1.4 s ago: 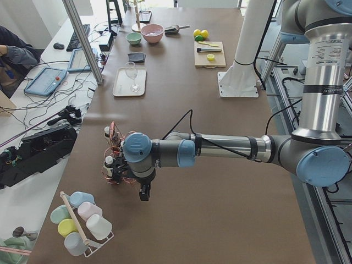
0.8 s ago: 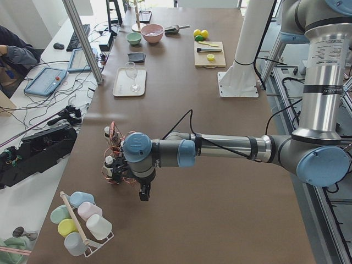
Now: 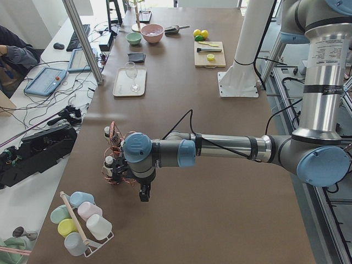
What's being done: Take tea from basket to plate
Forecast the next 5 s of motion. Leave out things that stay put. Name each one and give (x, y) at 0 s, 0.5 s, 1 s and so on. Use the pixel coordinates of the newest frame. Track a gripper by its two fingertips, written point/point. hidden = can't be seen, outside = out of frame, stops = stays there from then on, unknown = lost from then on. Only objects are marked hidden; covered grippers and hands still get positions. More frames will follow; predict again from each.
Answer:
robot's left gripper: (147, 197)/(150, 176) (147, 196)/(150, 175) (143, 196)/(152, 177) (131, 187)/(147, 172) (114, 168)/(136, 162) (113, 149)/(135, 145) (106, 138)/(127, 136) (98, 134)/(118, 131) (104, 132)/(123, 129) (111, 132)/(130, 131) (113, 133)/(129, 132)

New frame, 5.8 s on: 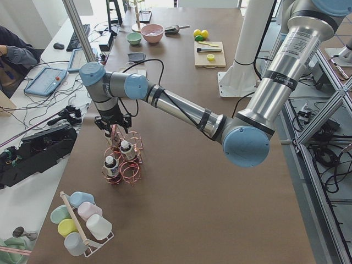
copper wire basket: (123, 157) (123, 157) (124, 157) (123, 152) (121, 147) (120, 142) (128, 125) (138, 109) (147, 96) (156, 87) (167, 81)
tea bottle with white cap: (113, 140) (113, 140) (114, 139) (114, 135) (113, 129) (112, 123) (119, 110) (128, 96) (138, 83) (148, 75) (157, 69)
tea bottle with white cap: (112, 169) (112, 169) (113, 169) (111, 165) (108, 159) (105, 153) (114, 136) (125, 119) (136, 105) (148, 96) (161, 89)
tea bottle with white cap: (129, 152) (129, 152) (130, 152) (129, 148) (128, 143) (126, 138) (134, 121) (143, 105) (152, 92) (162, 83) (172, 76)
robot's left gripper: (112, 134)/(127, 132) (113, 134)/(124, 133) (111, 133)/(116, 133) (104, 132)/(109, 132) (102, 129)/(107, 129) (101, 116)/(107, 116) (109, 96)/(114, 96) (120, 77)/(125, 77) (132, 64)/(136, 64) (153, 55)/(157, 55) (165, 50)/(169, 50)
robot's right gripper: (175, 6)/(174, 1) (175, 6)/(174, 1) (175, 6)/(174, 1) (175, 6)/(174, 1) (175, 6)/(174, 1) (175, 6)/(174, 1) (175, 6)/(174, 1) (169, 8)/(167, 3) (164, 11)/(159, 8) (160, 7)/(153, 4) (158, 16)/(150, 14)

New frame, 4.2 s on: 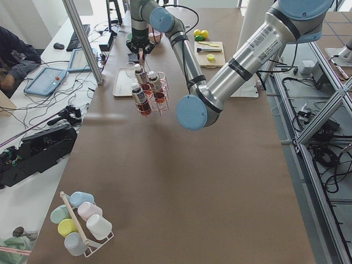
copper wire basket: (150, 90) (161, 85) (171, 79) (178, 75) stops
tea bottle with white cap: (142, 78) (151, 73) (161, 67) (168, 63) stops
tea bottle with white cap: (141, 100) (154, 93) (166, 86) (175, 81) (173, 81) stops
tea bottle with white cap: (156, 87) (166, 80) (176, 73) (183, 69) (183, 70) stops
robot's left gripper: (139, 60)/(143, 60) (159, 53)/(163, 53) (170, 49)/(173, 48) (177, 48)/(180, 47) (178, 48)/(181, 48) (179, 49)/(182, 49) stops
robot's right gripper: (163, 9)/(156, 7) (158, 8)/(151, 6) (159, 23)/(151, 21) (160, 29)/(152, 28) (163, 35)/(154, 34) (165, 40)/(156, 39) (169, 42)/(159, 41) (173, 48)/(163, 47) (174, 51)/(164, 48) (172, 52)/(163, 50) (170, 54)/(162, 51)

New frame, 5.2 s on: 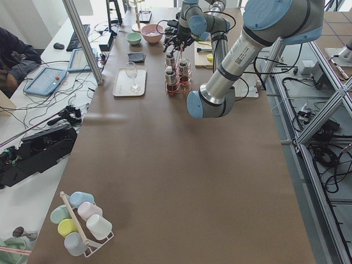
copper wire basket: (179, 76) (179, 76) (179, 76) (179, 76) (179, 76) (178, 76) (176, 76) (174, 76) (164, 92) (154, 109) (144, 127)
tea bottle with white cap: (171, 64) (171, 62) (171, 60) (169, 55) (167, 50) (158, 47) (146, 47) (134, 46) hidden hidden hidden
tea bottle with white cap: (171, 81) (171, 81) (171, 81) (171, 81) (171, 81) (170, 82) (168, 83) (166, 84) (156, 102) (145, 121) (134, 140)
tea bottle with white cap: (184, 72) (184, 72) (184, 72) (184, 72) (184, 72) (183, 72) (181, 72) (179, 73) (170, 89) (159, 105) (149, 122)
robot's left gripper: (179, 51)/(183, 51) (179, 51)/(183, 51) (179, 51)/(183, 51) (179, 51)/(183, 51) (179, 51)/(183, 52) (179, 52)/(182, 52) (176, 50)/(179, 51) (169, 48)/(172, 48) (154, 56)/(158, 56) (141, 77)/(146, 76) (131, 99)/(136, 99)
robot's right gripper: (170, 54)/(163, 51) (168, 54)/(164, 53) (170, 52)/(166, 51) (170, 45)/(166, 43) (163, 36)/(160, 35) (159, 32)/(156, 31) (145, 31)/(142, 29) (127, 32)/(125, 30) (120, 37)/(117, 35) (120, 44)/(118, 42) (123, 49)/(121, 47)

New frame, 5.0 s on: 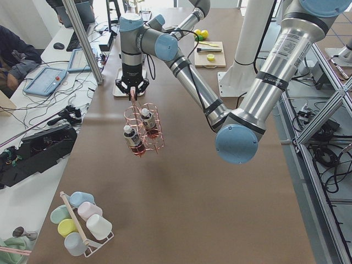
copper wire basket: (144, 127) (135, 140) (126, 152) (124, 152) stops
tea bottle with white cap: (134, 141) (123, 153) (112, 164) (107, 164) (107, 165) (109, 164) stops
tea bottle with white cap: (149, 123) (141, 136) (133, 149) (130, 151) (131, 151) (131, 148) (131, 147) (131, 147) (131, 147) hidden hidden
robot's left gripper: (131, 99)/(136, 99) (119, 114)/(124, 114) (110, 128)/(115, 128) (110, 132)/(115, 133) (112, 135)/(117, 136) (113, 136)/(118, 136) (107, 135)/(123, 137) (97, 147)/(120, 147) (107, 166)/(128, 156) (126, 179)/(137, 161) (138, 190)/(143, 170)
robot's right gripper: (123, 49)/(121, 47) (124, 51)/(122, 49) (125, 53)/(123, 50) (125, 53)/(123, 50) (127, 53)/(122, 47) (125, 47)/(120, 41) (126, 35)/(121, 28) (135, 26)/(130, 20) (145, 15)/(142, 7) (155, 1)/outside outside

